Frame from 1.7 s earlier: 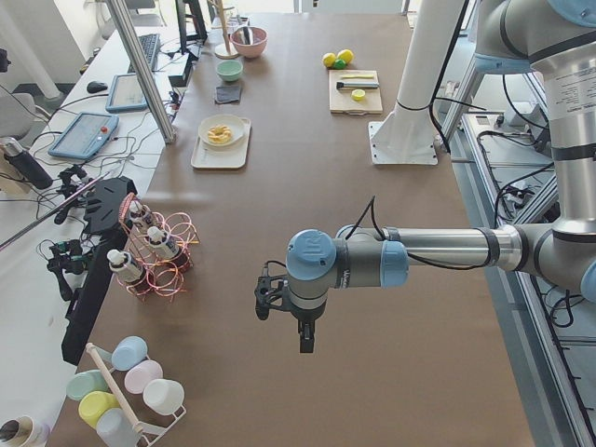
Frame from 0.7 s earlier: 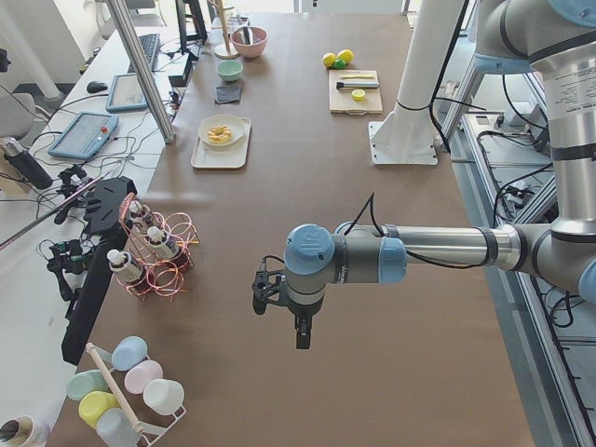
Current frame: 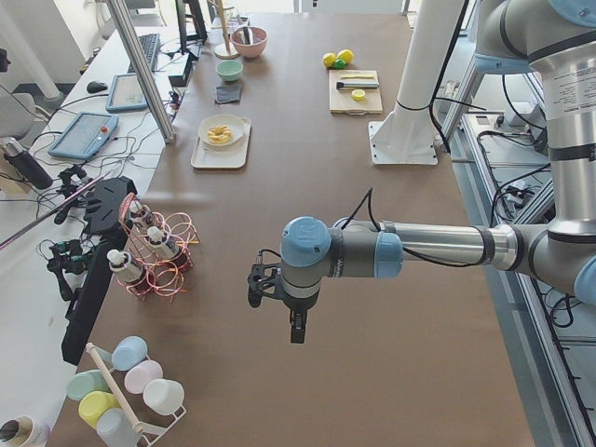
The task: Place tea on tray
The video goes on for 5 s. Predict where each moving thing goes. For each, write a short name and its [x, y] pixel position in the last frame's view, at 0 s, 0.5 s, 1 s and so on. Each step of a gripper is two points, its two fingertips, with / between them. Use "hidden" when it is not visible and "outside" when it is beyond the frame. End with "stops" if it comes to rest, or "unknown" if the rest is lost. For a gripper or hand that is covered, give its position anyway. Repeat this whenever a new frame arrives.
left gripper: [297, 342]/[298, 325] [278, 335]/[281, 319] [260, 329]/[264, 313] [247, 318]/[252, 303] [225, 295]/[231, 281] [194, 264]/[201, 252] [171, 245]/[179, 234] [157, 240]/[165, 228] [152, 240]/[159, 228] stops

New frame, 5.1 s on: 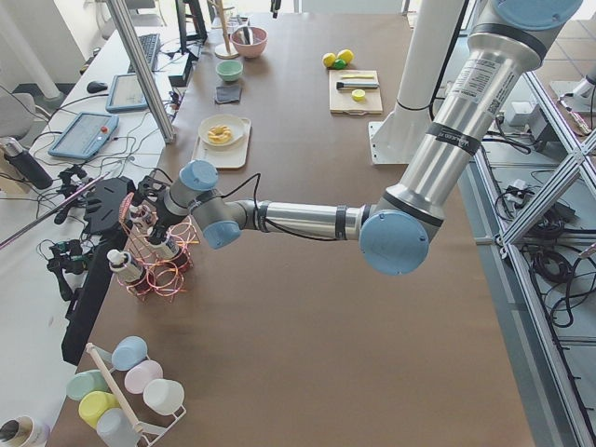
tea bottle with white cap: [167, 247] [167, 247] [164, 246] [161, 246] [162, 235] [167, 215] [172, 195] [207, 165] [250, 137] [277, 129] [284, 127]
left gripper: [152, 242]/[157, 232] [152, 239]/[155, 233] [149, 237]/[152, 232] [145, 235]/[149, 230] [146, 222]/[150, 217] [150, 201]/[154, 196] [155, 180]/[159, 174] [191, 148]/[195, 143] [238, 120]/[244, 116] [270, 111]/[275, 108] [277, 109]/[283, 106]
right gripper: [273, 18]/[277, 15] [272, 18]/[276, 15] [272, 17]/[276, 15] [272, 17]/[276, 15] [272, 17]/[276, 15] [272, 17]/[276, 15] [272, 17]/[276, 15] [270, 14]/[276, 15] [267, 13]/[275, 17] [263, 18]/[273, 22] [262, 23]/[272, 28]

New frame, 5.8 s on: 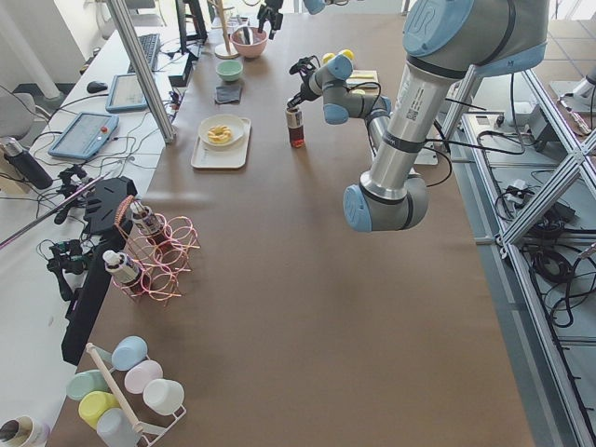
left gripper: [289, 105]/[295, 102] [286, 109]/[291, 105] [282, 114]/[287, 107] [274, 140]/[279, 131] [257, 203]/[262, 193] [250, 243]/[255, 232] [245, 277]/[250, 265] [241, 310]/[246, 298] [244, 317]/[249, 304] [249, 319]/[253, 306] [250, 320]/[254, 307]
right gripper: [260, 33]/[272, 38] [261, 35]/[273, 41] [262, 38]/[274, 43] [266, 45]/[278, 51] [275, 62]/[287, 67] [284, 72]/[295, 80] [291, 81]/[304, 91] [299, 90]/[312, 102] [299, 92]/[312, 104] [297, 93]/[310, 105] [294, 95]/[306, 107]

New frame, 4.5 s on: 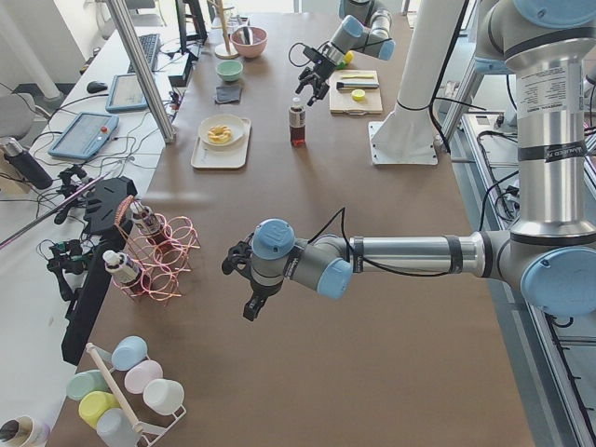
tea bottle with white cap: [297, 124] [297, 124] [297, 124] [297, 124] [297, 124] [295, 123] [287, 120] [279, 117] [258, 119] [231, 124] [221, 134]
left gripper: [249, 319]/[253, 306] [250, 320]/[254, 307] [250, 320]/[255, 307] [250, 320]/[255, 307] [250, 320]/[255, 307] [251, 320]/[256, 306] [254, 320]/[258, 307] [256, 320]/[260, 307] [266, 331]/[269, 316] [280, 347]/[281, 330] [284, 351]/[285, 334]
right gripper: [297, 93]/[310, 105] [294, 94]/[307, 107] [291, 96]/[303, 108] [291, 97]/[302, 108] [291, 97]/[301, 107] [288, 97]/[297, 106] [280, 94]/[288, 101] [272, 91]/[279, 97] [250, 94]/[256, 99] [220, 101]/[226, 106] [210, 112]/[216, 116]

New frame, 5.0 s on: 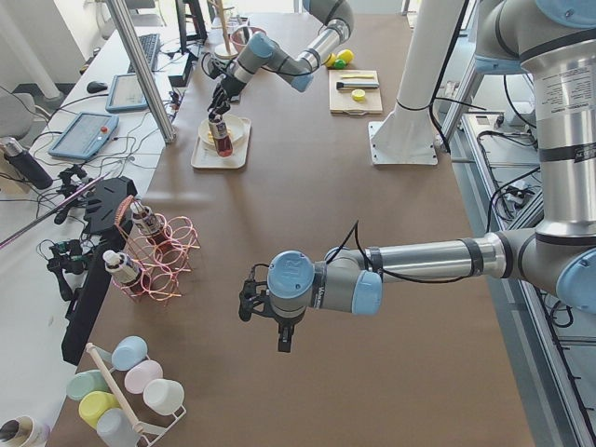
left gripper: [284, 351]/[285, 334] [280, 350]/[282, 333] [280, 350]/[282, 333] [280, 349]/[282, 333] [277, 346]/[279, 330] [273, 343]/[276, 326] [283, 345]/[285, 329] [298, 351]/[299, 335] [302, 356]/[303, 339] [305, 361]/[305, 344] [308, 366]/[307, 348]
right gripper: [210, 112]/[216, 116] [209, 114]/[214, 119] [207, 110]/[213, 119] [206, 104]/[212, 118] [223, 75]/[228, 86] [244, 42]/[248, 47] outside outside outside outside outside

